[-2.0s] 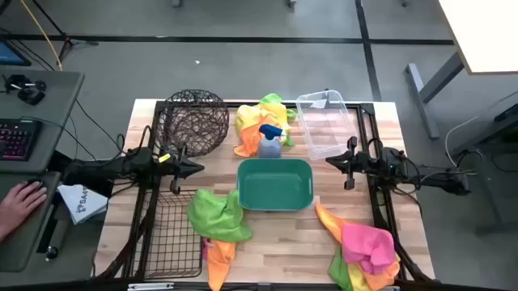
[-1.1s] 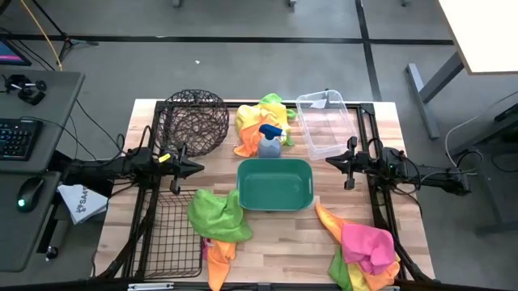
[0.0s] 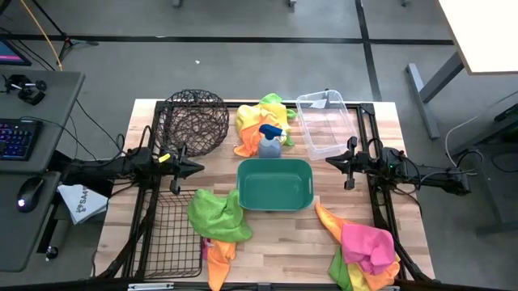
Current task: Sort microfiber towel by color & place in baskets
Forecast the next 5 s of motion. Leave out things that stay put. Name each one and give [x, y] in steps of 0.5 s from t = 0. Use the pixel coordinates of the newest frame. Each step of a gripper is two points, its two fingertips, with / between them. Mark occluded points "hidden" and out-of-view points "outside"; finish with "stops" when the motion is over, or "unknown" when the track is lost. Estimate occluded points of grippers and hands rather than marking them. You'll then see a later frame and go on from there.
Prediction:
orange towel: [253, 137] [253, 137] [253, 137] [253, 137] [253, 137] [253, 137] [252, 95] [185, 102] [196, 117] [207, 132] [207, 132]
robot's left gripper: [204, 168]/[204, 168] [193, 142]/[193, 142] [227, 108]/[228, 109] [249, 110]/[254, 111] [257, 118]/[262, 124] [259, 119]/[263, 123] [241, 80]/[241, 80] [179, 83]/[179, 83] [197, 118]/[198, 118] [195, 109]/[202, 115] [199, 174]/[196, 187]

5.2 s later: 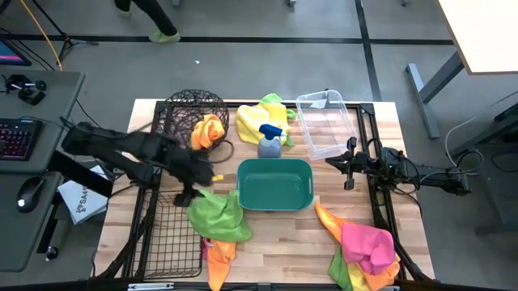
green towel: [219, 217] [219, 217] [219, 217] [259, 187] [287, 165] [271, 175] [271, 190] stops
robot's left gripper: [210, 183]/[206, 196] [221, 198]/[217, 210] [218, 202]/[218, 204] [256, 170]/[256, 170] [278, 141]/[278, 141] [277, 162]/[277, 162] [273, 183]/[273, 183] [268, 183]/[267, 193] [282, 176]/[278, 193] [280, 173]/[278, 190] [241, 142]/[243, 161]
robot's right gripper: [325, 160]/[325, 160] [325, 160]/[325, 160] [325, 160]/[325, 160] [325, 160]/[325, 160] [325, 160]/[325, 160] [325, 160]/[325, 160] [325, 160]/[325, 160] [325, 161]/[325, 160] [325, 161]/[325, 160] [325, 161]/[325, 160] [344, 142]/[344, 142]

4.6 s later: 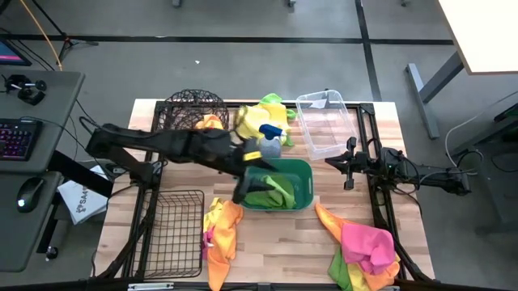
robot's left gripper: [276, 170]/[274, 188] [235, 137]/[239, 155] [216, 117]/[219, 133] [207, 118]/[209, 133] [211, 118]/[214, 132] [210, 114]/[214, 128] [210, 114]/[214, 128] [203, 96]/[208, 112] [206, 99]/[211, 114] stops
robot's right gripper: [325, 161]/[325, 160] [356, 134]/[355, 133] [327, 126]/[326, 125] [331, 196]/[333, 194] [355, 234]/[362, 226] [362, 241]/[371, 234] [370, 240]/[372, 239] [352, 229]/[352, 229] [377, 232]/[383, 225] [379, 244]/[390, 234] [380, 241]/[381, 241]

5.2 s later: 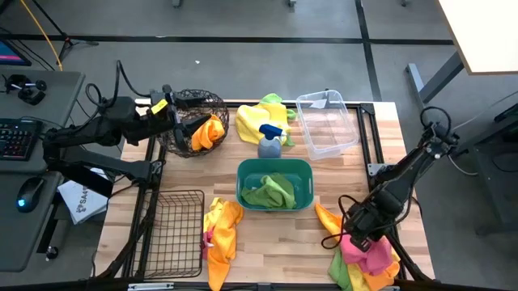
pink towel: [367, 251] [331, 225] [295, 200] [274, 170] [311, 124] [325, 116] [324, 131] [326, 133] stops
robot's left gripper: [206, 98]/[211, 113] [201, 90]/[206, 106] [199, 87]/[206, 103] [199, 87]/[205, 103] [199, 87]/[206, 103] [199, 86]/[206, 102] [199, 85]/[206, 101] [199, 86]/[206, 102] [213, 95]/[221, 111] [225, 113]/[228, 129] [229, 178]/[230, 192]
robot's right gripper: [375, 240]/[375, 239] [330, 184]/[330, 184] [293, 163]/[293, 163] [280, 162]/[280, 162] [320, 102]/[320, 102] [326, 101]/[326, 101] [320, 121]/[320, 121] [321, 122]/[332, 117] [325, 165]/[333, 157] [325, 217]/[333, 208] [326, 217]/[334, 207]

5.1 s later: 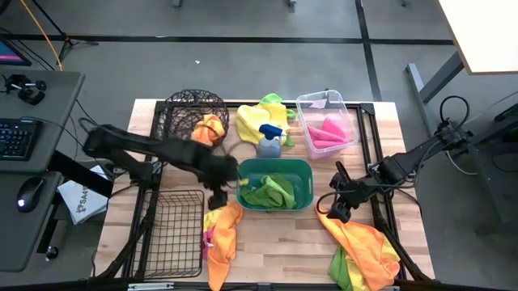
orange towel: [223, 242] [223, 242] [223, 242] [231, 231] [231, 228] [231, 227] [231, 226] [225, 197] [206, 128] [195, 97] [200, 129]
pink towel: [214, 239] [214, 239] [214, 239] [219, 229] [219, 227] [219, 227] [219, 227] [221, 216] [223, 207] stops
yellow towel: [215, 221] [215, 221] [215, 221] [217, 217] [217, 216] [217, 216] [217, 216] [220, 208] [222, 200] stops
robot's left gripper: [224, 186]/[226, 200] [221, 205]/[228, 216] [224, 214]/[224, 215] [226, 202]/[226, 203] [221, 197]/[222, 202] [224, 185]/[227, 194] [225, 196]/[226, 198] [219, 178]/[219, 178] [196, 100]/[196, 100] [183, 78]/[183, 78] [204, 115]/[204, 115]
robot's right gripper: [327, 217]/[335, 206] [327, 214]/[333, 202] [325, 211]/[332, 198] [325, 209]/[332, 197] [322, 205]/[330, 193] [321, 203]/[330, 192] [321, 202]/[329, 191] [321, 202]/[330, 191] [321, 201]/[330, 191] [320, 199]/[329, 189] [319, 196]/[329, 187]

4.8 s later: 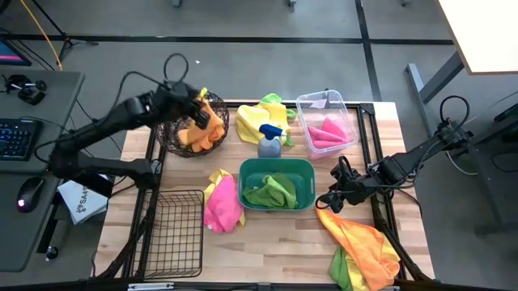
yellow towel: [261, 123] [261, 123] [261, 123] [261, 123] [261, 123] [261, 123] [263, 123] [264, 122] [254, 108] [226, 132] [190, 188]
robot's left gripper: [204, 104]/[204, 104] [195, 109]/[195, 109] [189, 119]/[193, 121] [203, 100]/[210, 104] [205, 101]/[212, 106] [239, 124]/[241, 134] [254, 123]/[254, 132] [253, 127]/[253, 132] [244, 99]/[244, 99] [211, 92]/[211, 92] [179, 159]/[179, 159]
robot's right gripper: [320, 199]/[329, 189] [318, 195]/[329, 186] [316, 188]/[327, 180] [317, 183]/[327, 174] [318, 178]/[327, 170] [313, 173]/[322, 166] [312, 166]/[321, 161] [312, 166]/[321, 160] [312, 165]/[322, 158] stops

